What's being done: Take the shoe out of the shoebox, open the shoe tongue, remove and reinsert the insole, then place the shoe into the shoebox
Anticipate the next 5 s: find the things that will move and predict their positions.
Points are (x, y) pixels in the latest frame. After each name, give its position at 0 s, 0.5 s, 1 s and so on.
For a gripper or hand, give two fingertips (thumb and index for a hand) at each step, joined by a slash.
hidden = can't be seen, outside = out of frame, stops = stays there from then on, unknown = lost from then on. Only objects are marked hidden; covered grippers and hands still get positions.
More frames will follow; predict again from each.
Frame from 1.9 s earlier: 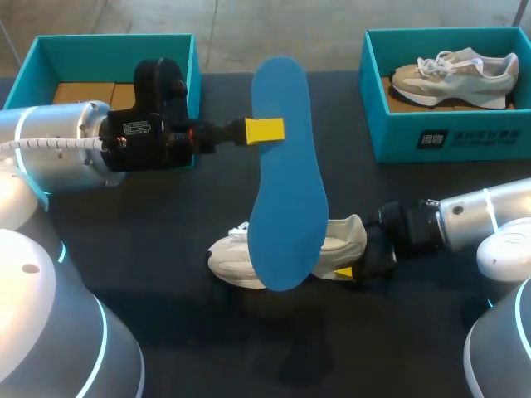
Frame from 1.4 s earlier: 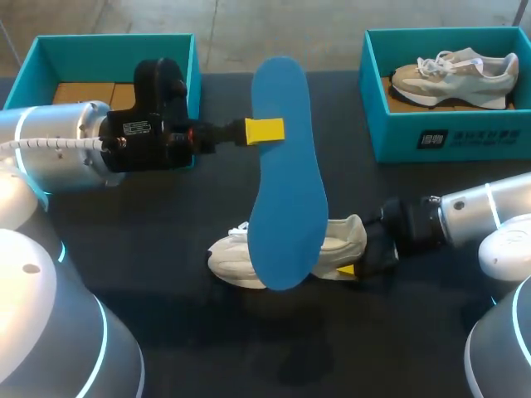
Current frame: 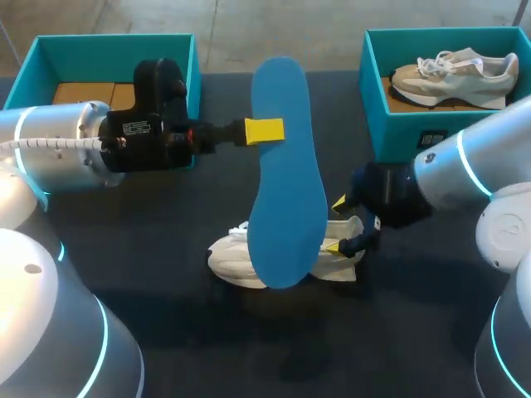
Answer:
robot's right gripper: (330, 250)/(336, 213) (329, 251)/(335, 214) (330, 250)/(335, 212) (334, 244)/(338, 206) (337, 244)/(341, 206) (339, 245)/(342, 207) (334, 242)/(337, 205) (333, 243)/(334, 205) (331, 243)/(333, 205) (326, 240)/(327, 203) (311, 243)/(311, 207)

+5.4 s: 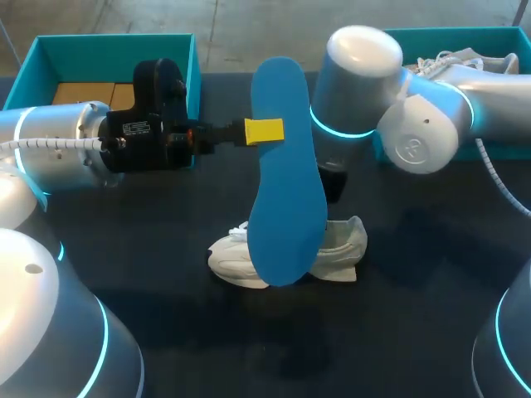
white sneaker: (287, 252) (288, 252) (288, 253) (287, 246) (283, 232) (283, 229) (284, 226) (292, 225) (294, 229) (293, 233) (293, 235)
robot's right gripper: (305, 247)/(306, 213) (306, 244)/(307, 217) (307, 235)/(307, 227) (305, 234)/(305, 232) (307, 229)/(308, 228) (305, 225)/(306, 224) (305, 224)/(307, 224) (311, 230)/(312, 230) (308, 234)/(310, 234) (305, 241)/(306, 241) (308, 245)/(309, 245)

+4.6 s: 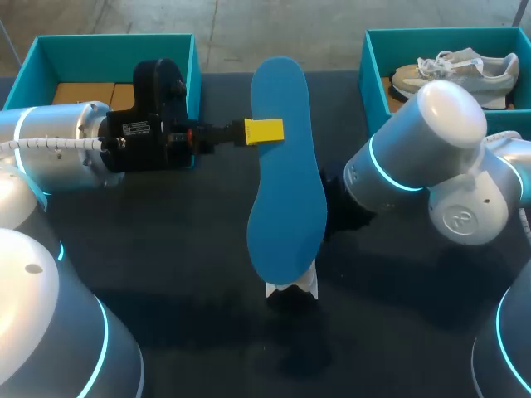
blue and black insole: (287, 177) (287, 177) (287, 177) (287, 177) (287, 177) (287, 177) (287, 177) (286, 174) (284, 167) (282, 161) (277, 162)
robot's right gripper: (305, 241)/(307, 242) (308, 245)/(310, 246) (292, 242)/(323, 248) (289, 233)/(326, 242) (288, 228)/(324, 239) (300, 210)/(327, 225) (322, 200)/(339, 221) (329, 185)/(337, 208) (335, 176)/(339, 200) stops

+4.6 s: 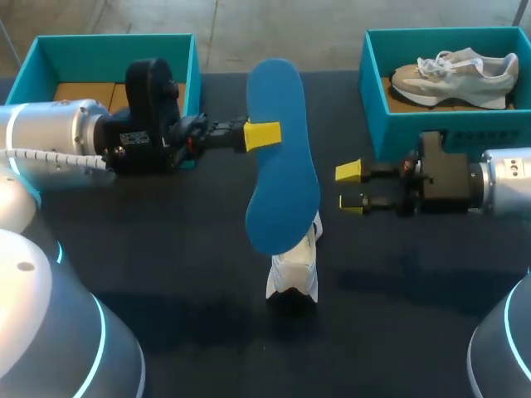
blue and black insole: (282, 159) (275, 163) (268, 166) (258, 164) (256, 160) (254, 162) (251, 173) (249, 189) (250, 201) (260, 191) (279, 194)
robot's left gripper: (279, 130)/(279, 131) (280, 131)/(279, 132) (280, 153)/(279, 156) (253, 152)/(252, 155) (256, 158)/(256, 161) (256, 163)/(256, 166) (244, 189)/(244, 191) (231, 207)/(231, 209) (250, 219)/(250, 220) (255, 206)/(255, 207) (278, 211)/(278, 212)
robot's right gripper: (336, 177)/(340, 201) (336, 176)/(340, 201) (336, 177)/(340, 201) (335, 176)/(340, 201) (335, 176)/(339, 201) (335, 176)/(339, 201) (335, 175)/(339, 200) (333, 164)/(336, 190) (316, 162)/(321, 189) (309, 163)/(315, 191) (290, 161)/(293, 190)

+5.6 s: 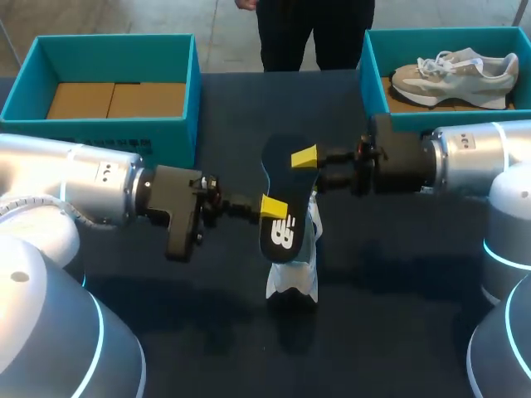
blue and black insole: (287, 197) (283, 192) (282, 196) (280, 203) (277, 209) (275, 213) (273, 216) (271, 215) (271, 213) (274, 211) (277, 208)
human hand on the left: (256, 4)/(251, 9) (239, 6)/(235, 11) (220, 2)/(212, 4) (214, 2)/(205, 2) (210, 1)/(204, 3) (212, 2)/(206, 5) (217, 4)/(211, 7) outside outside outside outside
human hand on the right: outside (374, 2)/(380, 3) (352, 2)/(356, 5) (341, 2)/(345, 5) (331, 3)/(336, 9) (325, 4)/(331, 11) (324, 4)/(329, 11) (325, 4)/(328, 9) outside outside outside
robot's left gripper: (285, 213)/(285, 214) (280, 217)/(280, 218) (278, 206)/(272, 220) (267, 184)/(242, 218) (270, 181)/(230, 210) (274, 167)/(227, 194) (280, 176)/(226, 192) (289, 174)/(233, 185) (295, 171)/(238, 181) (300, 167)/(244, 181) (278, 171)/(226, 184)
robot's right gripper: (291, 163)/(293, 179) (294, 171)/(294, 172) (295, 176)/(295, 178) (294, 184)/(294, 185) (290, 191)/(290, 192) (285, 191)/(285, 192) (284, 192)/(284, 194) (282, 192)/(282, 193) (281, 193)/(281, 194) (282, 192)/(282, 193) (286, 186)/(286, 187)

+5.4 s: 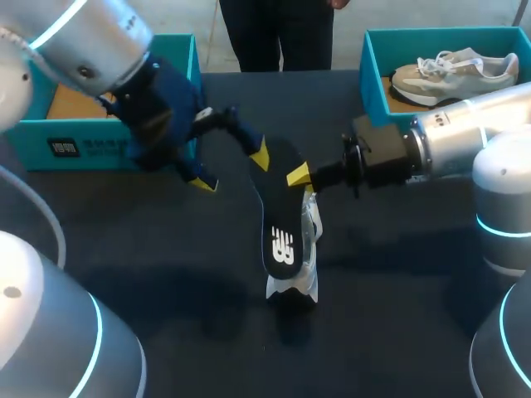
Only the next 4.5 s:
blue and black insole: (280, 206) (278, 207) (274, 206) (270, 204) (265, 204) (261, 208) (257, 212) (254, 212) (253, 211) (248, 219)
white sneaker: (293, 235) (293, 235) (293, 235) (293, 235) (293, 235) (293, 235) (292, 235) (258, 237) (250, 237) (250, 237)
human hand on the left: outside outside outside outside (282, 67)/(278, 77) (297, 114)/(293, 128) (296, 157)/(287, 168) (257, 170)/(243, 182) (275, 116)/(265, 137) (187, 7)/(181, 13)
human hand on the right: (329, 3)/(334, 8) (329, 5)/(335, 10) (339, 19)/(346, 24) (352, 35)/(360, 42) (360, 43)/(369, 49) (364, 28)/(372, 33) (366, 20)/(369, 27) (366, 21)/(368, 30) (363, 28)/(369, 36) (324, 46)/(327, 56)
robot's left gripper: (262, 166)/(217, 186) (237, 156)/(203, 186) (233, 167)/(208, 203) (232, 172)/(218, 211) (239, 178)/(236, 216) (245, 187)/(246, 206) (254, 192)/(255, 202) (258, 193)/(258, 199) (257, 196)/(258, 199) (250, 201)/(250, 204)
robot's right gripper: (288, 183)/(288, 184) (287, 185)/(287, 186) (286, 181)/(287, 183) (282, 179)/(283, 180) (275, 181)/(275, 182) (271, 184)/(271, 185) (267, 187)/(267, 188) (264, 188)/(264, 189) (263, 188)/(264, 190) (266, 176)/(272, 201)

